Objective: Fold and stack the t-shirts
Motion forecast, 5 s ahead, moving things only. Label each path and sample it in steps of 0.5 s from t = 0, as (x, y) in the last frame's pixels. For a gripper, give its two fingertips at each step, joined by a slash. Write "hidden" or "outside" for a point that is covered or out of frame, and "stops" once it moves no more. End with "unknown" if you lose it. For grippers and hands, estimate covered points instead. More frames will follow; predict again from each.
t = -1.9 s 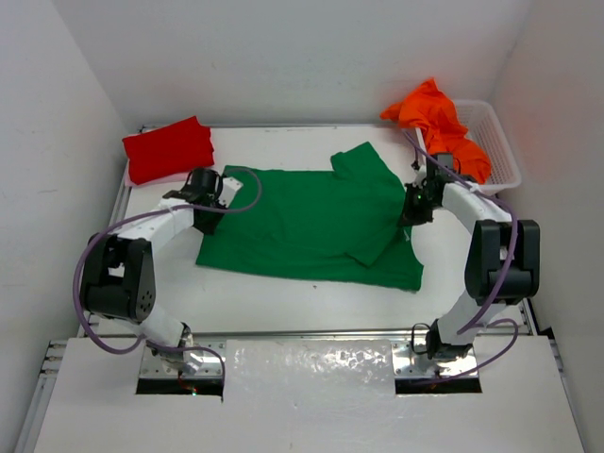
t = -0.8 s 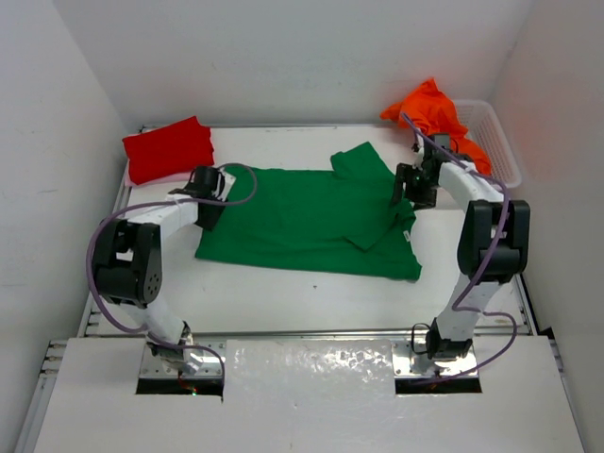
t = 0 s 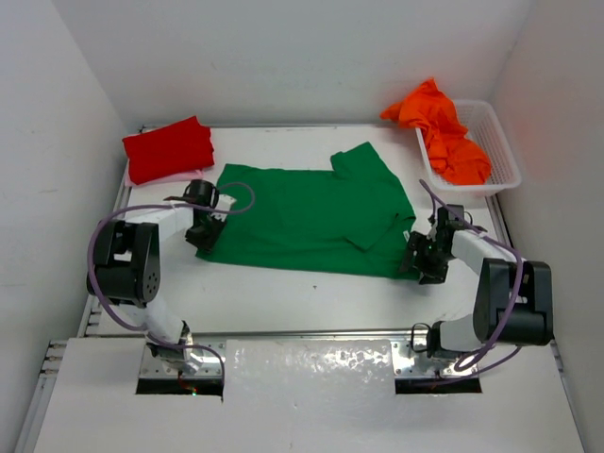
green t-shirt: (315, 217) (313, 223) (308, 243) stops
robot's left gripper: (203, 248)/(209, 251) (202, 257)/(203, 258) (183, 286)/(191, 290) (264, 188)/(269, 194) (351, 268)/(350, 276) (360, 274)/(359, 280) (359, 269)/(359, 271) (337, 248)/(338, 250) (333, 244)/(335, 249) (312, 211)/(318, 220) (202, 264)/(206, 277)
robot's right gripper: (399, 273)/(419, 281) (408, 276)/(408, 276) (402, 296)/(420, 305) (420, 223)/(427, 225) (392, 231)/(402, 235) (390, 235)/(400, 239) (391, 235)/(401, 239) (393, 239)/(403, 243) (394, 239)/(404, 243) (401, 252)/(421, 259) (396, 294)/(416, 303)

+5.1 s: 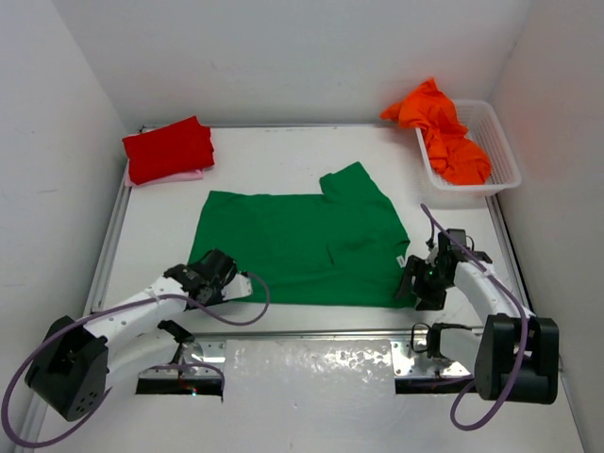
robot's left gripper: (192, 283)/(194, 296) (197, 274)/(199, 285) (197, 289)/(198, 291) (193, 280)/(199, 304) (174, 193)/(194, 210) (189, 201)/(212, 204) (202, 202)/(224, 202) (220, 203)/(225, 203) (216, 205)/(217, 205) (208, 215)/(210, 216) (214, 213)/(215, 213)
robot's right gripper: (394, 298)/(415, 307) (394, 294)/(411, 303) (403, 297)/(403, 297) (403, 299)/(424, 311) (397, 197)/(419, 200) (361, 178)/(378, 180) (355, 168)/(371, 169) (351, 166)/(351, 166) (361, 188)/(361, 188) (376, 208)/(381, 209) (351, 165)/(374, 165)

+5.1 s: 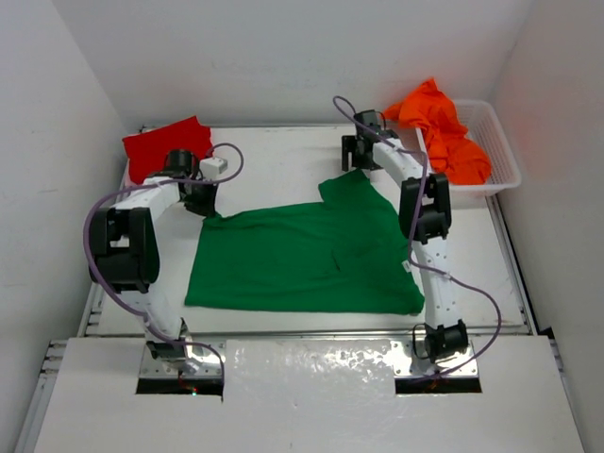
green t-shirt: (310, 256) (309, 256) (309, 258) (307, 264) (305, 271) stops
robot's left gripper: (215, 214)/(216, 214) (214, 217)/(216, 218) (212, 217)/(214, 217) (204, 213)/(205, 214) (204, 238)/(206, 239) (192, 256)/(197, 263) (240, 214)/(245, 223) (209, 228)/(217, 235) (199, 236)/(207, 242) (199, 235)/(208, 241) (205, 217)/(214, 223)
robot's right gripper: (349, 171)/(371, 170) (346, 179)/(354, 178) (360, 194)/(361, 194) (380, 222)/(381, 222) (393, 256)/(393, 256) (390, 272)/(391, 272) (392, 281)/(404, 284) (363, 250)/(379, 249) (351, 258)/(358, 258) (348, 271)/(349, 271) (334, 304)/(342, 300)

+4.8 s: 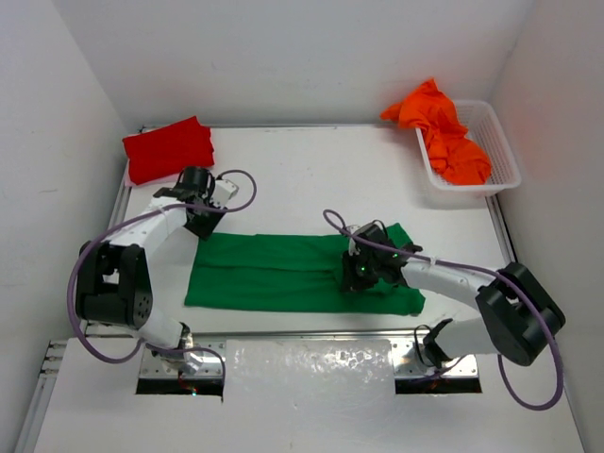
robot's left gripper: (200, 230)/(208, 236) (231, 210)/(239, 218) (218, 223)/(226, 230) (202, 234)/(211, 240) (202, 234)/(209, 239) (203, 234)/(211, 239) (196, 225)/(206, 230) (200, 239)/(202, 240) (197, 237)/(202, 239) (194, 213)/(203, 217) (203, 226)/(210, 229)
robot's right gripper: (341, 289)/(344, 288) (350, 277)/(355, 276) (386, 272)/(399, 279) (392, 292)/(394, 293) (401, 295)/(401, 295) (397, 271)/(410, 275) (392, 223)/(404, 226) (405, 223)/(405, 223) (399, 215)/(408, 218) (414, 223)/(431, 227) (411, 298)/(422, 302)

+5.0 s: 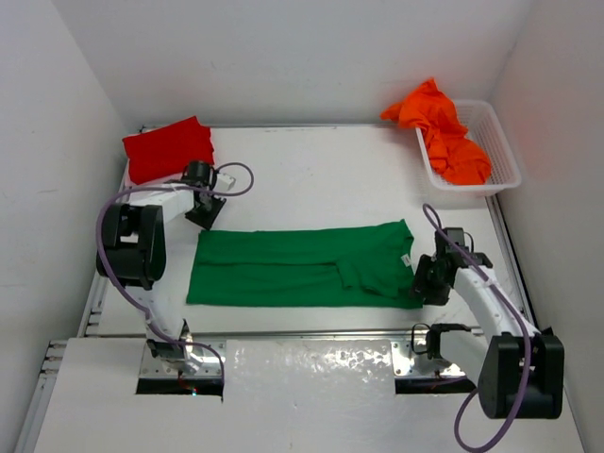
green t-shirt: (307, 267) (304, 265) (303, 248) (302, 230) (302, 225) (302, 225) (302, 225) (307, 226) (322, 231) (328, 234) (328, 234)
robot's left gripper: (203, 224)/(210, 228) (194, 232)/(208, 240) (183, 224)/(201, 232) (185, 229)/(202, 236) (188, 229)/(205, 236) (197, 221)/(214, 228) (198, 217)/(215, 224) (199, 219)/(215, 226) (266, 233)/(273, 251) (285, 294)/(274, 308) (287, 304)/(279, 310)
robot's right gripper: (410, 296)/(423, 301) (413, 288)/(414, 288) (391, 201)/(393, 201) (375, 158)/(388, 160) (379, 126)/(393, 127) (334, 260)/(347, 262) (287, 299)/(300, 302) (293, 302)/(293, 302) (346, 306)/(347, 306) (349, 318)/(361, 320) (347, 319)/(359, 321)

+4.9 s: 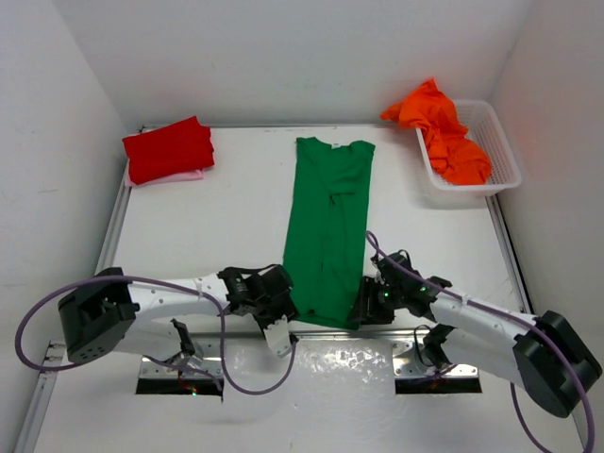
green t-shirt: (328, 234) (328, 234) (329, 207) (329, 199) (329, 195) stops
robot's left gripper: (288, 300)/(274, 310) (287, 308)/(286, 309) (299, 237)/(298, 240) (300, 198)/(301, 200) (300, 190)/(300, 192) (296, 180)/(301, 192) (272, 148)/(280, 158) (315, 184)/(321, 194) (295, 186)/(303, 193) (285, 179)/(294, 186) (290, 192)/(291, 209)
robot's right gripper: (348, 319)/(360, 322) (352, 321)/(353, 321) (359, 263)/(359, 263) (362, 215)/(362, 215) (361, 206)/(362, 206) (365, 195)/(373, 198) (367, 186)/(371, 187) (342, 197)/(343, 198) (352, 198)/(353, 199) (358, 191)/(361, 192) (363, 220)/(380, 224)

